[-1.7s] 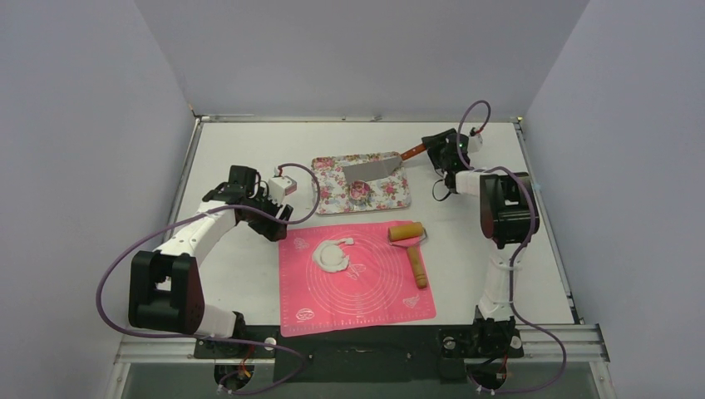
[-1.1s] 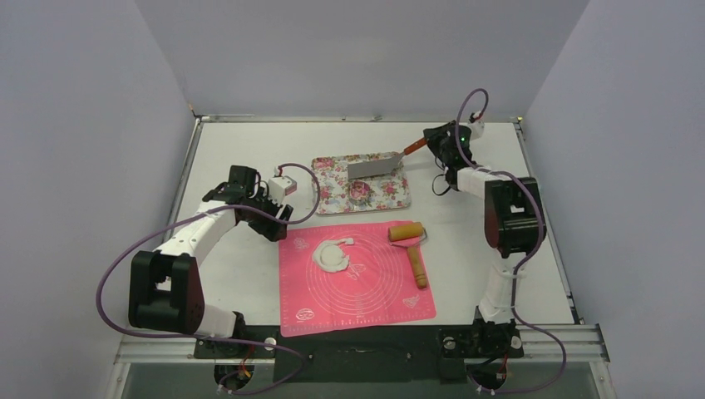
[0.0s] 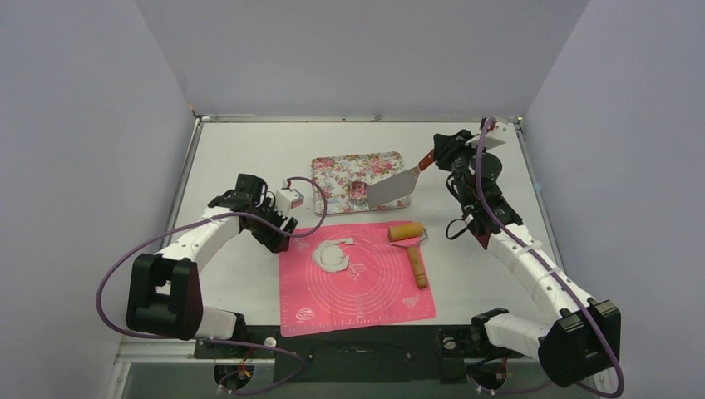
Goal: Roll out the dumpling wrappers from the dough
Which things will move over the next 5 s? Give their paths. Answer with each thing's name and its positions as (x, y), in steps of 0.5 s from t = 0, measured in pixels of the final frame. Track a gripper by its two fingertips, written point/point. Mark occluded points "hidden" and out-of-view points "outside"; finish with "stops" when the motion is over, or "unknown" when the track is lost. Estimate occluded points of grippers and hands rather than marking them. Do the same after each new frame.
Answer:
metal spatula with wooden handle: (403, 180) (392, 206) (383, 223) (379, 224) (374, 223) (368, 223) (357, 220) (343, 214) (330, 216) (344, 211) (365, 205)
right gripper: (430, 152)/(435, 160) (414, 175)/(420, 182) (402, 189)/(408, 195) (395, 189)/(402, 193) (387, 188)/(395, 193) (379, 187)/(386, 192) (368, 182)/(376, 186) (353, 177)/(362, 181) (337, 180)/(346, 182) (353, 174)/(362, 177) (377, 167)/(386, 171)

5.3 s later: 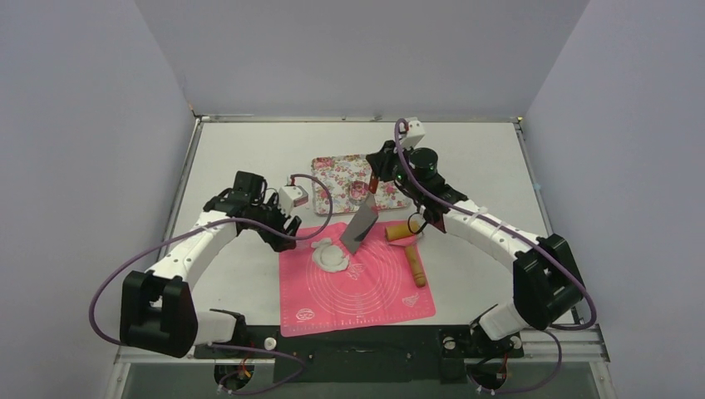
metal spatula with wooden handle: (362, 214) (349, 208) (347, 208) (342, 210) (331, 213) (323, 224) (327, 235) (334, 232) (336, 222) (331, 216) (327, 216)
left gripper: (281, 251)/(295, 246) (279, 244)/(295, 236) (279, 244)/(295, 236) (278, 244)/(295, 236) (277, 244)/(295, 236) (276, 243)/(294, 235) (275, 243)/(293, 234) stops
right gripper: (370, 174)/(379, 177) (356, 166)/(365, 170) (351, 168)/(360, 171) (344, 171)/(353, 173) (331, 174)/(340, 176) (323, 183)/(334, 186) (328, 193)/(339, 197) (334, 194)/(344, 198) (334, 188)/(343, 190) (329, 181)/(338, 183) (326, 180)/(335, 182)

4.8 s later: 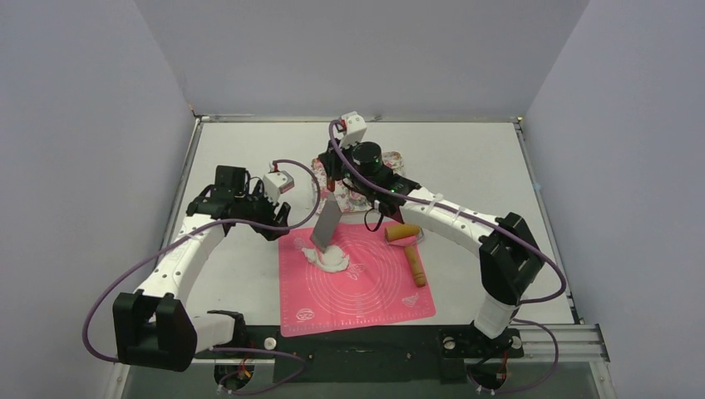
metal spatula with wooden handle: (327, 212) (327, 224) (326, 234) (330, 239) (331, 237) (315, 231) (305, 231) (320, 226) (323, 228) (316, 236) (316, 242)
left gripper: (270, 240)/(289, 231) (271, 242)/(289, 233) (269, 241)/(288, 233) (268, 240)/(286, 233) (273, 230)/(299, 220) (311, 217)/(325, 201) (326, 217)/(335, 203) (324, 205)/(336, 195) (320, 204)/(334, 196) (314, 214)/(329, 204) (312, 218)/(328, 211)
right gripper: (326, 176)/(335, 179) (327, 186)/(337, 190) (327, 195)/(337, 199) (334, 205)/(344, 210) (336, 202)/(346, 208) (331, 189)/(341, 199) (326, 184)/(336, 195) (325, 170)/(334, 178) (321, 168)/(331, 175) (316, 176)/(326, 184) (316, 186)/(326, 192)

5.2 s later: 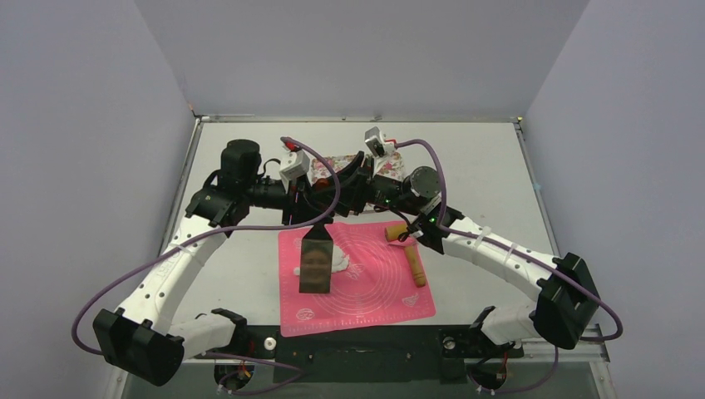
metal spatula with wooden handle: (317, 245) (319, 248) (319, 242) (318, 229) (319, 224) (322, 228) (327, 239) (346, 252) (335, 237) (327, 232) (329, 236)
left gripper: (312, 219)/(328, 214) (307, 217)/(322, 210) (284, 218)/(297, 208) (262, 231)/(275, 222) (267, 249)/(276, 243) (274, 253)/(282, 247) (277, 252)/(285, 246) (278, 251)/(285, 246) (274, 249)/(280, 244) (270, 245)/(277, 241) (268, 241)/(275, 238)
right gripper: (316, 191)/(327, 196) (316, 193)/(327, 199) (314, 190)/(326, 197) (313, 178)/(325, 185) (312, 172)/(324, 179) (313, 177)/(326, 183) (321, 192)/(333, 198) (345, 206)/(356, 212) (334, 193)/(345, 200) (327, 193)/(338, 199) (329, 201)/(340, 207)

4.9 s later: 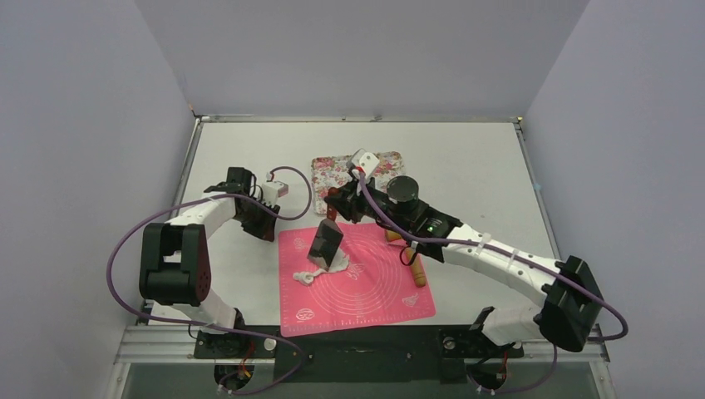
metal spatula with wooden handle: (326, 235) (348, 247) (320, 228) (318, 231) (326, 236) (342, 242) (354, 244) (343, 256) (342, 265) (355, 254) (368, 241)
white dough: (325, 265) (325, 265) (325, 265) (325, 265) (329, 267) (336, 271) (337, 271) (337, 270) (338, 269) (342, 265) (344, 263)
left gripper: (268, 241)/(275, 238) (268, 241)/(275, 238) (266, 235)/(274, 233) (263, 235)/(272, 233) (268, 239)/(276, 236) (278, 246)/(286, 241) (277, 235)/(287, 231) stops
right gripper: (326, 199)/(337, 205) (347, 213)/(358, 218) (320, 194)/(331, 200) (315, 198)/(326, 203) (326, 206)/(337, 212) (350, 216)/(360, 223) (362, 220)/(371, 227) (348, 224)/(358, 230) (341, 228)/(352, 233) (355, 220)/(365, 224) (370, 215)/(380, 219)

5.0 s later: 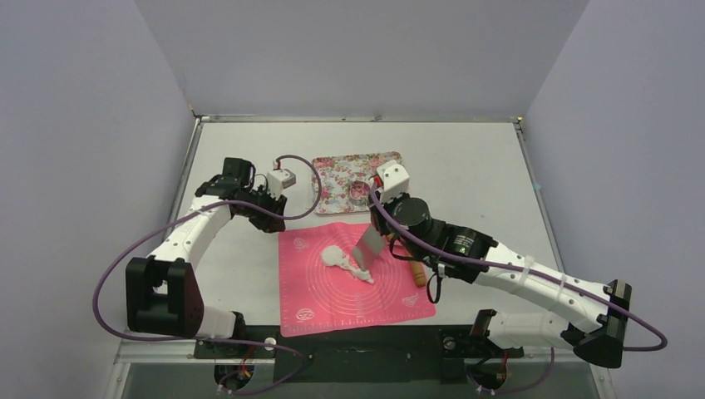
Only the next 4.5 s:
metal spatula with wooden handle: (369, 240) (384, 233) (363, 240) (351, 253) (356, 249) (364, 242) (376, 233) (372, 223) (362, 208) (365, 205)
white dough: (344, 262) (343, 263) (343, 263) (343, 263) (344, 263) (350, 256) (361, 246) stops
left gripper: (275, 233)/(285, 228) (275, 233)/(285, 228) (275, 233)/(285, 228) (278, 240)/(288, 236) (282, 255)/(291, 250) (281, 258)/(290, 253) (281, 256)/(290, 251) (282, 247)/(293, 242) (283, 234)/(298, 227) (282, 254)/(294, 249)
right gripper: (371, 215)/(381, 218) (384, 207)/(394, 211) (362, 210)/(372, 215) (347, 220)/(357, 224) (355, 218)/(364, 221) (361, 212)/(371, 215) (370, 204)/(380, 207) (368, 196)/(377, 201) (357, 186)/(362, 194) (361, 186)/(363, 196)

